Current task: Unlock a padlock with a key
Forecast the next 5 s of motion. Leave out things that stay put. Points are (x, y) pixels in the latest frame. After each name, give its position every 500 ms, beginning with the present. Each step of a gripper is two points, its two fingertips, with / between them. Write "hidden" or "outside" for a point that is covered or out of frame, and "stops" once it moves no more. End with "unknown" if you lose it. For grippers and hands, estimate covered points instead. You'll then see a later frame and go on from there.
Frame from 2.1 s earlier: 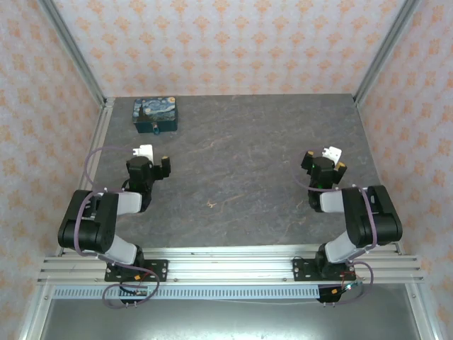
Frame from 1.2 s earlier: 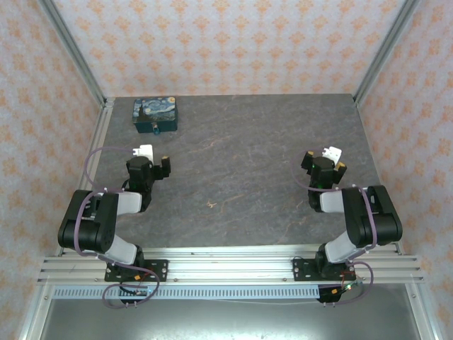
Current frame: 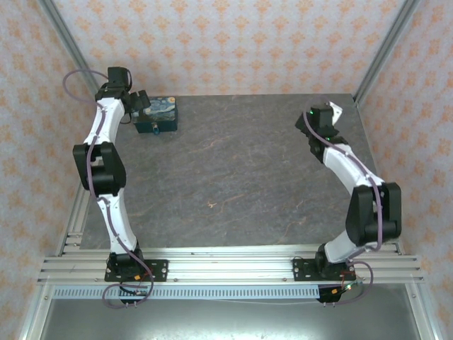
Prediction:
teal Starry Night tin box: (155, 115) (155, 115) (179, 119) (224, 140) stops
small blue padlock: (156, 130) (156, 130) (177, 134) (225, 157) stops
robot's left gripper: (119, 107)/(143, 100) (129, 103)/(145, 93) (158, 112)/(168, 107) (203, 132)/(213, 128) (198, 134)/(211, 129) (175, 142)/(190, 138) (200, 197)/(208, 198) (206, 197)/(215, 196) (206, 200)/(215, 199) (205, 205)/(212, 204) (209, 204)/(211, 204)
robot's right gripper: (301, 122)/(322, 128) (266, 130)/(284, 136) (257, 136)/(275, 141) (255, 144)/(271, 150) (240, 140)/(252, 143) (243, 152)/(256, 154) (243, 192)/(256, 191) (248, 191)/(261, 190) stops

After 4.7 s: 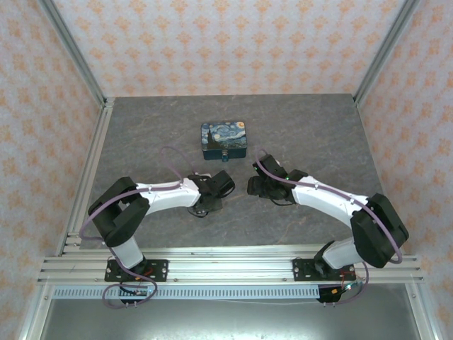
small brass keys: hidden hidden hidden hidden (232, 193) (237, 187) (241, 183) (243, 175) (240, 165) (236, 162) (233, 162)
robot's left gripper: (206, 204)/(212, 204) (210, 203)/(210, 203) (209, 202)/(209, 202) (218, 199)/(218, 199) (232, 189)/(232, 189) (238, 186)/(238, 186) (240, 183)/(240, 183) (233, 177)/(242, 183) (214, 172)/(228, 179) (227, 162)/(233, 166) (230, 158)/(233, 160)
robot's right gripper: (249, 192)/(263, 191) (250, 191)/(263, 190) (253, 193)/(266, 194) (252, 188)/(263, 191) (245, 182)/(252, 186) (241, 179)/(246, 183) (239, 179)/(242, 182) (242, 177)/(242, 177) (243, 161)/(243, 160) (233, 157)/(233, 157) (231, 157)/(232, 157)

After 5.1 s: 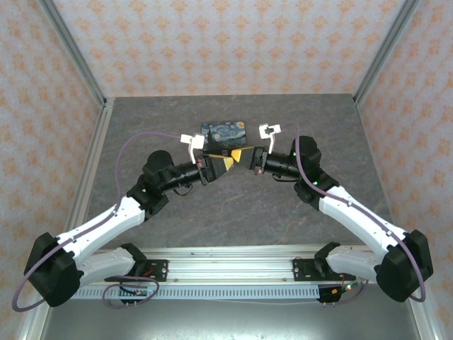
teal Starry Night tin box: (224, 140) (224, 140) (224, 140) (224, 140) (224, 140) (224, 140) (224, 140) (224, 140) (224, 140) (227, 143) (229, 154)
small blue padlock: (225, 157) (225, 157) (225, 157) (225, 157) (225, 157) (225, 157) (225, 157) (225, 157) (225, 157) (229, 159) (229, 171)
small brass keys: (233, 162) (234, 162) (234, 161) (234, 161) (234, 161) (233, 161) (225, 159) (194, 145) hidden hidden hidden
robot's left gripper: (230, 158)/(232, 160) (231, 158)/(233, 159) (231, 159)/(233, 160) (232, 158)/(233, 159) (231, 158)/(233, 160) (231, 159)/(231, 159) (226, 160)/(226, 160) (192, 148)/(192, 148) (184, 139)/(185, 139) (202, 146)/(203, 146) (201, 156)/(201, 156)
robot's right gripper: (232, 157)/(232, 157) (231, 157)/(232, 157) (231, 155)/(232, 155) (230, 156)/(230, 156) (230, 155)/(230, 155) (231, 157)/(231, 157) (231, 160)/(235, 156) (250, 131)/(262, 133) (242, 129)/(256, 132) (240, 135)/(248, 137) (243, 155)/(256, 158)

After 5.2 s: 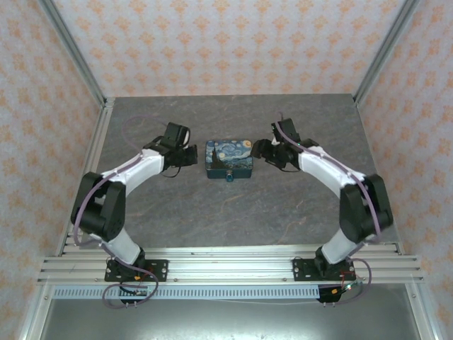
small brass keys: hidden hidden (191, 185) (190, 185) (190, 185) (189, 187) (189, 188) (190, 189) (191, 192) (198, 189) (205, 184)
robot's left gripper: (194, 155)/(194, 155) (186, 176)/(186, 176) (188, 188)/(188, 188) (188, 188)/(188, 188) (189, 188)/(189, 188) (188, 189)/(188, 189) (187, 190)/(187, 190) (187, 190)/(187, 190) (188, 195)/(188, 195) (193, 193)/(193, 193) (201, 186)/(201, 186)
robot's right gripper: (251, 156)/(265, 158) (230, 190)/(243, 187) (220, 182)/(231, 180) (223, 180)/(233, 178) (222, 177)/(229, 175) (221, 177)/(230, 175) (222, 177)/(230, 175) (222, 174)/(228, 173) (223, 172)/(226, 172) (221, 173)/(223, 173) (222, 169)/(224, 169)

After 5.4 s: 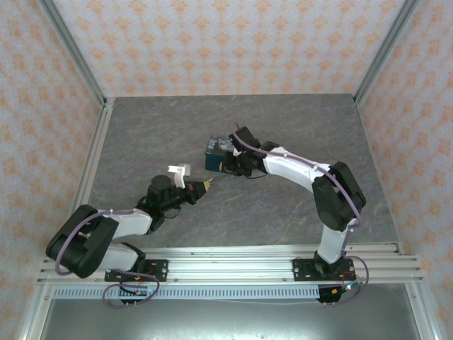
small brass keys: (211, 180) (217, 178) (221, 176) (221, 176) (221, 175) (221, 173) (221, 171) stops
robot's left gripper: (209, 183)/(209, 183) (215, 177)/(215, 177) (222, 180)/(222, 180) (219, 174)/(219, 174) (219, 176)/(219, 176) (220, 175)/(220, 175) (220, 173)/(220, 173) (217, 173)/(217, 173) (219, 173)/(219, 173) stops

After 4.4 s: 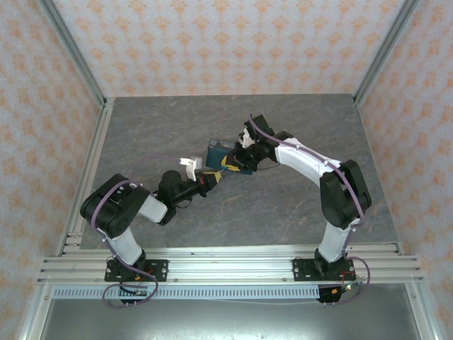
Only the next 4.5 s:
robot's left gripper: (220, 173)/(220, 173) (221, 172)/(221, 172) (222, 171)/(222, 171) (222, 172)/(222, 172) (221, 171)/(221, 171) (222, 171)/(222, 171) (225, 173)/(225, 173) (226, 174)/(227, 175) (221, 171)/(226, 174) (222, 179)/(226, 182)

